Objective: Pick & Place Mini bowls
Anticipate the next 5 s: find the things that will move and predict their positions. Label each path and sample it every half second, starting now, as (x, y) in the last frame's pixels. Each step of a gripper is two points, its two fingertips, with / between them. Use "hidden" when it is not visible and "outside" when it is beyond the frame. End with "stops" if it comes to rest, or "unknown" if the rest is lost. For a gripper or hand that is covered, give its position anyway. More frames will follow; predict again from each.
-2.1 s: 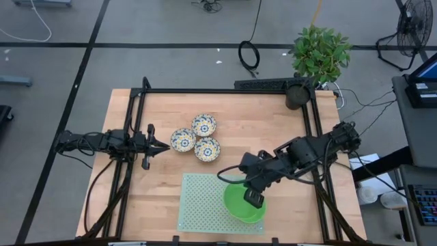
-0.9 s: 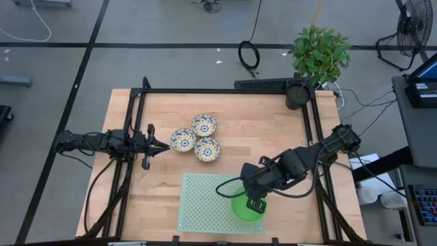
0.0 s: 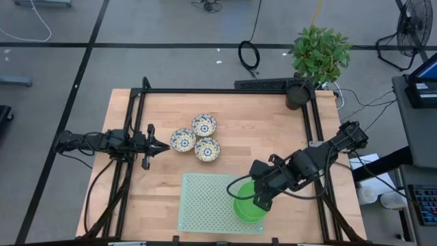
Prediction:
green plastic bowl: (252, 200) (250, 203) (250, 205) (249, 206) stops
robot's right gripper: (258, 185)/(258, 185) (254, 189)/(254, 189) (252, 190)/(252, 190) (253, 191)/(253, 191) (251, 193)/(251, 193) (250, 194)/(251, 192) (248, 192)/(249, 189) (233, 200)/(233, 196) (232, 206)/(232, 206) (238, 209)/(238, 209) (243, 207)/(243, 207)

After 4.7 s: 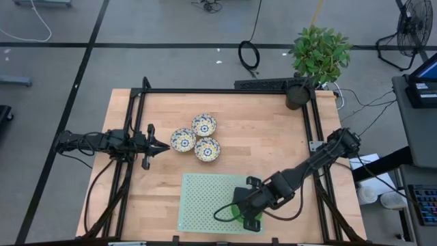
robot's right gripper: (241, 208)/(241, 208) (240, 208)/(240, 208) (237, 209)/(237, 209) (242, 191)/(242, 191) (253, 168)/(253, 168) (251, 172)/(251, 172) (262, 152)/(262, 152) (272, 127)/(272, 127) (273, 129)/(273, 129) (274, 132)/(274, 132) (273, 135)/(273, 135)

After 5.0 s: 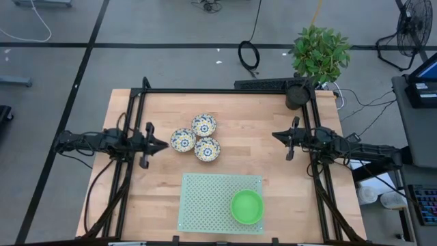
robot's left gripper: (168, 145)/(168, 146) (164, 123)/(165, 124) (169, 125)/(175, 130) (168, 132)/(176, 136) (169, 135)/(177, 140) (168, 136)/(176, 140) (171, 137)/(174, 138) (172, 136)/(173, 137) (171, 132)/(172, 132) (171, 127)/(171, 127) (182, 125)/(182, 125)

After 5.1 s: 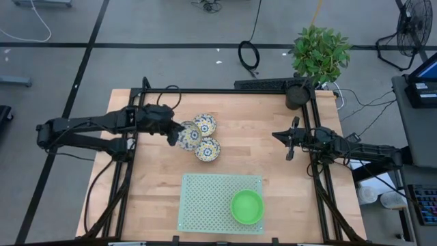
blue and yellow patterned bowl: (188, 136) (192, 148) (194, 159) (195, 172) (196, 186) (199, 195) (202, 196) stops
robot's left gripper: (185, 126)/(185, 127) (193, 135)/(193, 136) (194, 145)/(194, 145) (192, 157)/(192, 157) (199, 170)/(199, 170) (198, 180)/(198, 180) (200, 183)/(200, 183) (200, 181)/(201, 181) (198, 181)/(198, 182) (198, 182)/(200, 185) (195, 174)/(197, 177)

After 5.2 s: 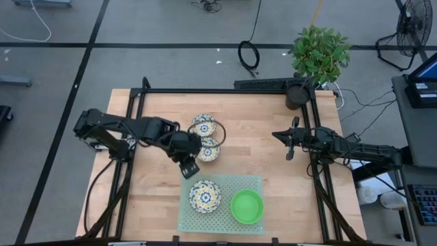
robot's left gripper: (192, 161)/(194, 165) (189, 126)/(192, 129) (183, 101)/(190, 107) (185, 104)/(192, 111) (189, 97)/(196, 104) (193, 105)/(198, 111) (195, 107)/(199, 115) (197, 109)/(201, 117) (192, 115)/(196, 122) stops

